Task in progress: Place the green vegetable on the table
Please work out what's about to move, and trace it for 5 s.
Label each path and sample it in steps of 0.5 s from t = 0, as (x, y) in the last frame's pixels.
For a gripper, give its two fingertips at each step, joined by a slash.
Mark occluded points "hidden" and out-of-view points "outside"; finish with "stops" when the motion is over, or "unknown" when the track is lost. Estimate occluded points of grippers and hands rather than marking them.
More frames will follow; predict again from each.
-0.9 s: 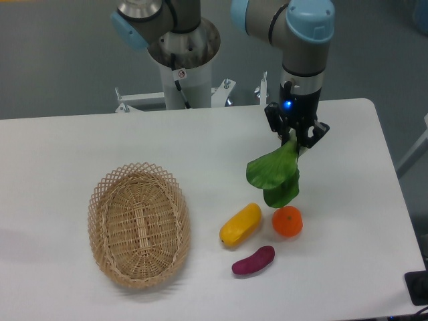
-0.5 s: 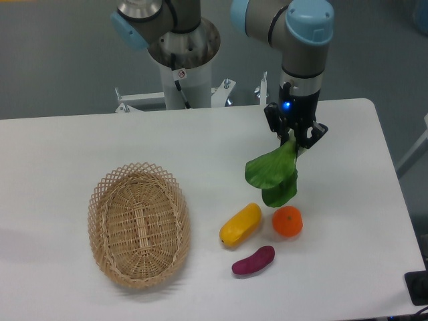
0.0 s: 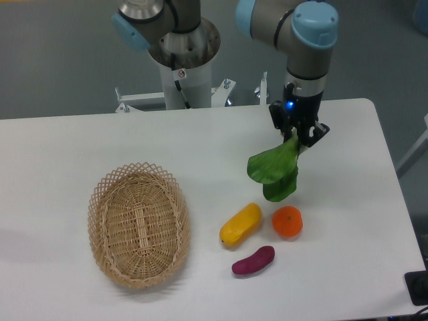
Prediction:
green leafy bok choy: (277, 167) (291, 168) (303, 166) (308, 166) (308, 170) stops
gripper: (299, 152)/(285, 145) (309, 162)/(297, 153) (333, 154)/(324, 144) (332, 156)/(323, 146) (330, 158)/(319, 146) (340, 163)/(316, 141) (359, 153)/(328, 135) (381, 131)/(346, 114) (403, 103)/(366, 86) (405, 99)/(369, 81) unknown

